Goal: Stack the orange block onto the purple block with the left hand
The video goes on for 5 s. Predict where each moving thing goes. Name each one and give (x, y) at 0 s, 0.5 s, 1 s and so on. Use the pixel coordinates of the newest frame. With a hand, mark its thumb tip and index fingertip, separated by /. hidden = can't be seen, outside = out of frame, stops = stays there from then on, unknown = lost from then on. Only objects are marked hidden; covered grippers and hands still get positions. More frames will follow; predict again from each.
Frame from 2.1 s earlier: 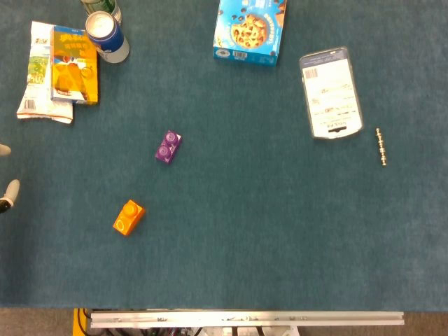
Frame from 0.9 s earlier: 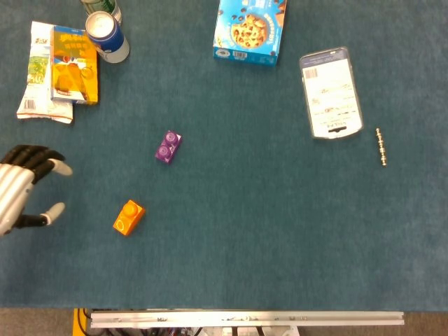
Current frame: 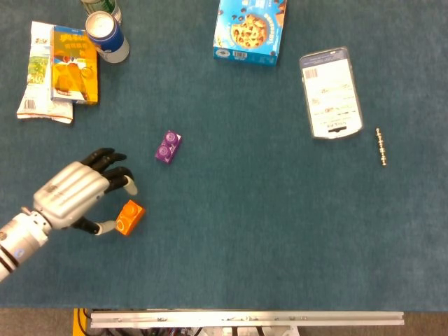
orange block: (129, 218) (129, 218) (129, 218) (126, 217) (115, 214) (112, 212) (114, 212) (122, 206) (126, 183) (126, 163) (142, 152)
white five-fingered robot hand: (114, 224)/(134, 193) (128, 229)/(150, 201) (130, 237)/(152, 210) (122, 240)/(144, 214) (104, 230)/(123, 203) (102, 223)/(117, 199) (107, 221)/(118, 200) (116, 214)/(121, 195) (121, 191)/(125, 172) (122, 172)/(125, 153) (138, 161)/(141, 142)

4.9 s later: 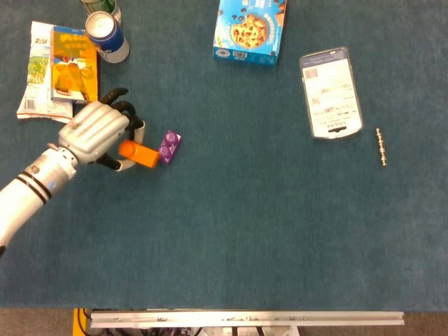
orange block: (139, 153) (154, 149) (159, 146) (160, 147) (162, 148) (160, 148) (158, 149) (162, 148) (160, 145) (158, 143) (156, 142)
purple block: (168, 147) (168, 147) (169, 147) (171, 147) (172, 148) (171, 146) (171, 146) (173, 145) (171, 140) (167, 138) (165, 137)
white five-fingered robot hand: (134, 162)/(138, 143) (149, 157)/(153, 139) (154, 154)/(157, 136) (155, 155)/(160, 136) (157, 157)/(160, 137) (155, 157)/(158, 138) (155, 158)/(158, 138) (158, 157)/(161, 137) (157, 154)/(161, 134) (156, 153)/(164, 130) (150, 153)/(168, 115)

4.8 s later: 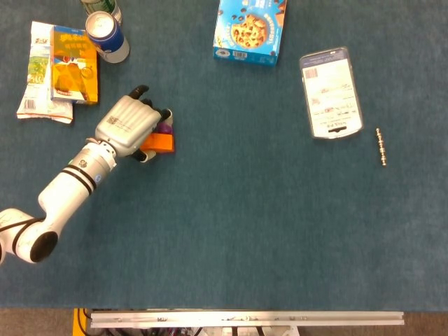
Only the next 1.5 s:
white five-fingered robot hand: (155, 153)/(169, 125) (143, 153)/(168, 102) (112, 139)/(120, 83) (33, 152)/(20, 97)

